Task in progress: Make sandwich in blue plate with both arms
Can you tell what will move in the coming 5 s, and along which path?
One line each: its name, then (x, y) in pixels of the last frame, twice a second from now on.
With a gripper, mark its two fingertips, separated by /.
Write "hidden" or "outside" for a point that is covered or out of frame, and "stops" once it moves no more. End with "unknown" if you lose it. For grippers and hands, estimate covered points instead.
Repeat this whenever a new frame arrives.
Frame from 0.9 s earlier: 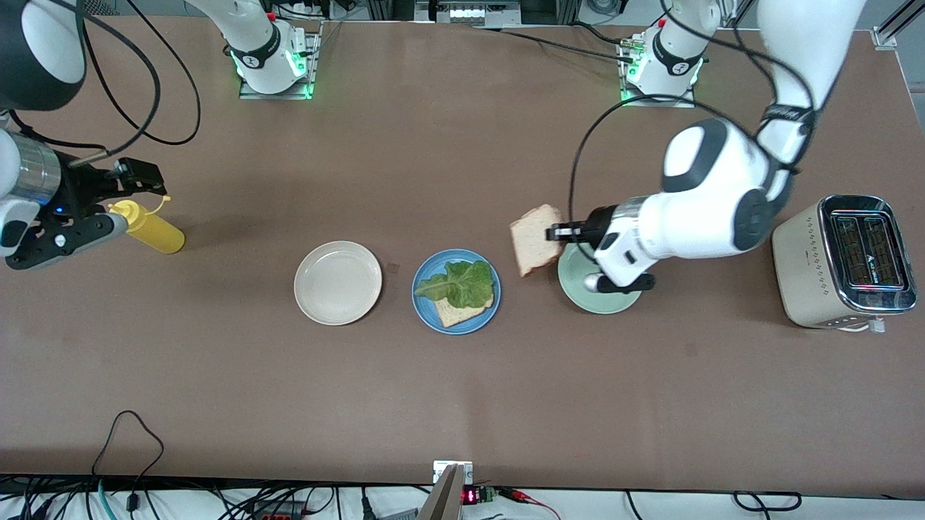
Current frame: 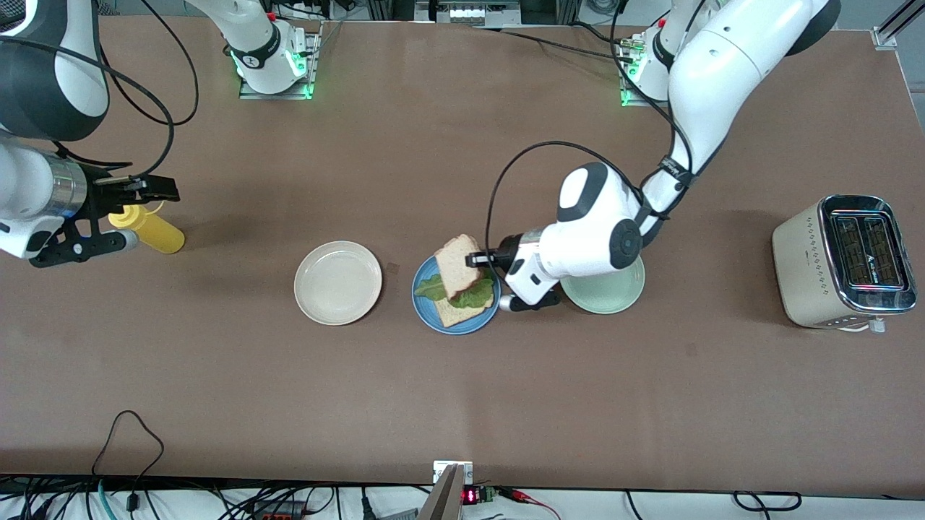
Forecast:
robot's left gripper: (464, 260)/(467, 259) (453, 262)/(457, 262) (456, 268)/(460, 269) (465, 275)/(468, 276) (468, 279)/(481, 282) (464, 288)/(494, 297) (516, 296)/(551, 309) (591, 299)/(631, 313) (710, 294)/(760, 298) (780, 257)/(839, 258) (778, 216)/(836, 217)
robot's right gripper: (123, 206)/(174, 195) (119, 183)/(168, 174) (124, 178)/(172, 169) (116, 201)/(166, 193) (88, 203)/(141, 197) (76, 197)/(131, 192) (71, 196)/(126, 192) (69, 195)/(124, 192) (69, 195)/(124, 192) (76, 196)/(129, 193) (87, 196)/(139, 193)

